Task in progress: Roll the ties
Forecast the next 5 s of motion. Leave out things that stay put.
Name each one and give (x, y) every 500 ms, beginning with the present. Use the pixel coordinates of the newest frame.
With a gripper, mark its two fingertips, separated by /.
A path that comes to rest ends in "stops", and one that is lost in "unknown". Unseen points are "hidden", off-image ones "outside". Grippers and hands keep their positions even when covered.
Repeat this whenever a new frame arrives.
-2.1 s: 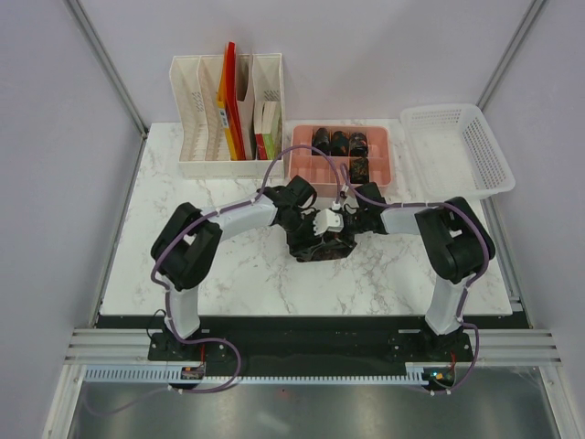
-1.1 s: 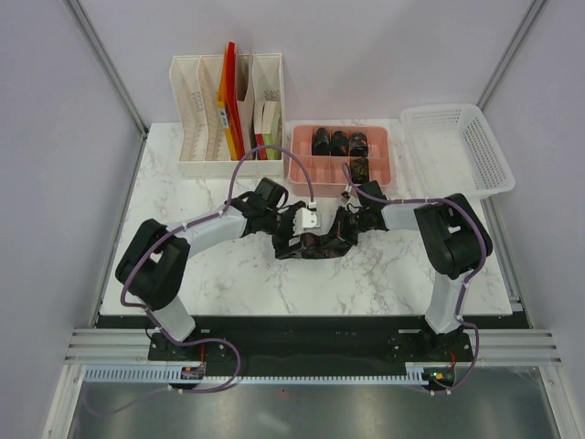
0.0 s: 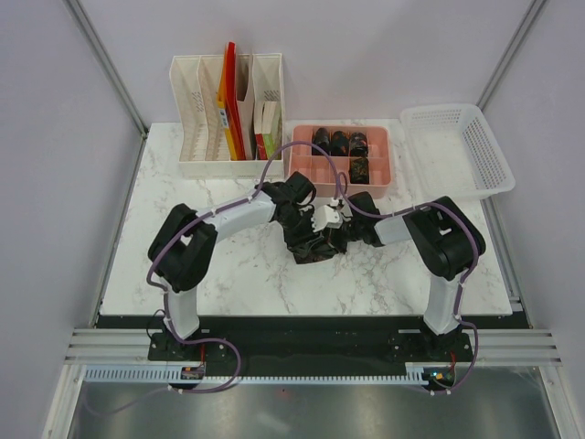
robot's left gripper: (305, 246)/(307, 256) (306, 249)/(308, 257) (308, 249)/(309, 258) (308, 249)/(309, 257) (307, 247)/(309, 259) (310, 239)/(312, 256) (313, 231)/(317, 250) (302, 214)/(316, 233) (285, 236)/(309, 237) (280, 239)/(304, 235) (291, 229)/(300, 251)
robot's right gripper: (309, 252)/(309, 252) (316, 249)/(318, 251) (319, 240)/(323, 245) (312, 245)/(317, 249) (315, 246)/(315, 246) (316, 246)/(316, 246) (318, 245)/(318, 245) (321, 246)/(321, 246) (320, 246)/(320, 246) (315, 246)/(315, 246) (312, 247)/(312, 247)

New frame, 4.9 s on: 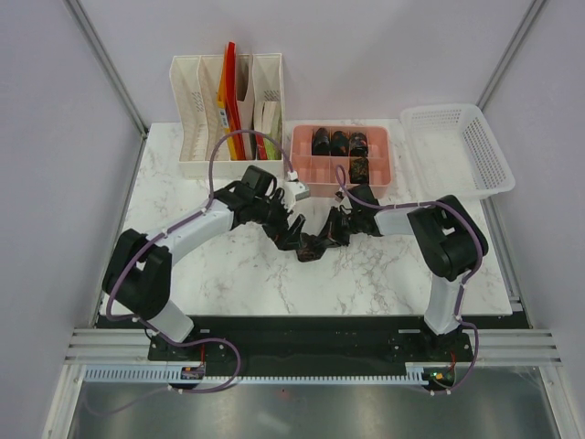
robot's left gripper: (289, 228)/(302, 247) (299, 233)/(300, 258) (306, 241)/(306, 255) (307, 245)/(308, 258) (308, 246)/(308, 258) (308, 246)/(308, 258) (308, 246)/(308, 257) (306, 244)/(306, 256) (307, 244)/(307, 256) (304, 241)/(305, 258) (305, 237)/(305, 253)
robot's right gripper: (313, 247)/(313, 247) (312, 247)/(312, 247) (310, 248)/(310, 248) (314, 246)/(316, 248) (319, 244)/(325, 249) (318, 242)/(325, 249) (312, 244)/(319, 249) stops

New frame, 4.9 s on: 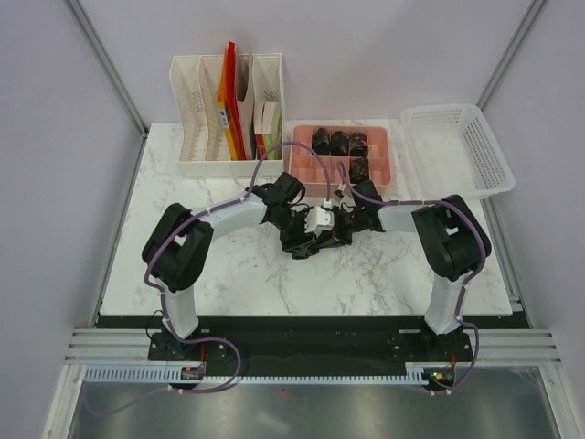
dark patterned tie: (305, 246) (306, 245) (307, 244) (308, 244) (308, 244) (308, 244) (308, 244) (308, 244) (307, 244) (305, 235) (302, 158)
robot's left gripper: (304, 238)/(304, 254) (305, 236)/(305, 254) (306, 234)/(306, 252) (307, 231)/(310, 249) (288, 218)/(305, 233) (282, 236)/(306, 237) (295, 239)/(316, 237) (301, 246)/(317, 244) (307, 245)/(313, 244) (301, 237)/(309, 237) (300, 136)/(310, 137)
robot's right gripper: (316, 247)/(316, 247) (316, 248)/(316, 248) (318, 248)/(318, 248) (319, 249)/(319, 249) (319, 249)/(319, 249) (319, 249)/(319, 249) (319, 249)/(319, 249) (319, 249)/(319, 249) (319, 249)/(319, 249) (319, 227)/(337, 238) (346, 191)/(363, 204)

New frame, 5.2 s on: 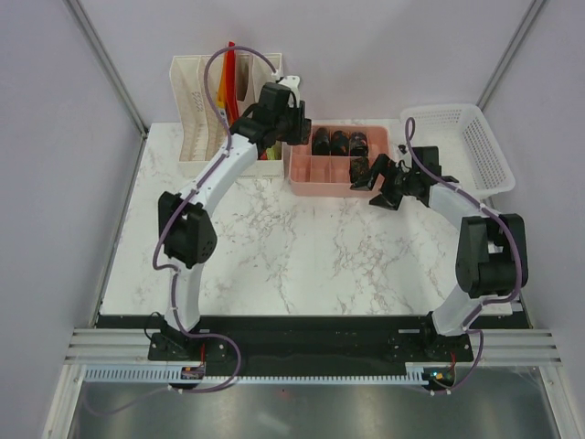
dark patterned tie: (301, 131) (300, 151) (302, 158) (301, 162) (300, 166) stops
robot's left gripper: (297, 132)/(306, 133) (297, 150)/(306, 151) (300, 159)/(308, 159) (296, 164)/(305, 164) (297, 169)/(306, 169) (299, 169)/(307, 169) (295, 166)/(310, 166) (295, 165)/(312, 166) (293, 163)/(312, 165) (292, 162)/(314, 164) (291, 153)/(310, 155)

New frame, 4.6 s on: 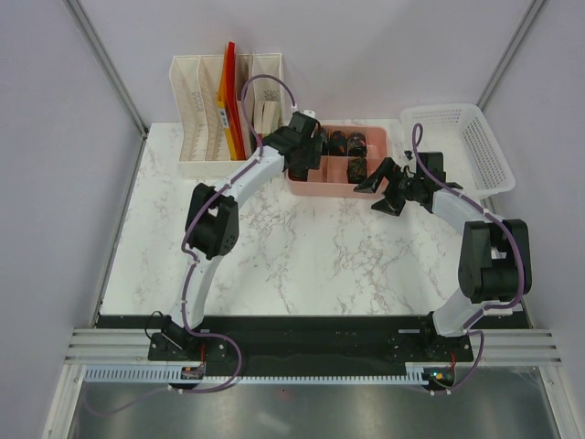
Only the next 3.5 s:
robot's left gripper: (291, 161)/(314, 163) (294, 152)/(307, 154) (293, 155)/(300, 156) (297, 157)/(300, 157) (297, 155)/(298, 156) (298, 155)/(299, 155) (297, 152)/(300, 153) (282, 120)/(310, 129)
robot's right gripper: (356, 190)/(372, 206) (356, 190)/(371, 206) (356, 190)/(371, 207) (357, 191)/(373, 208) (358, 191)/(373, 208) (358, 192)/(373, 209) (359, 189)/(374, 206) (372, 170)/(388, 185)

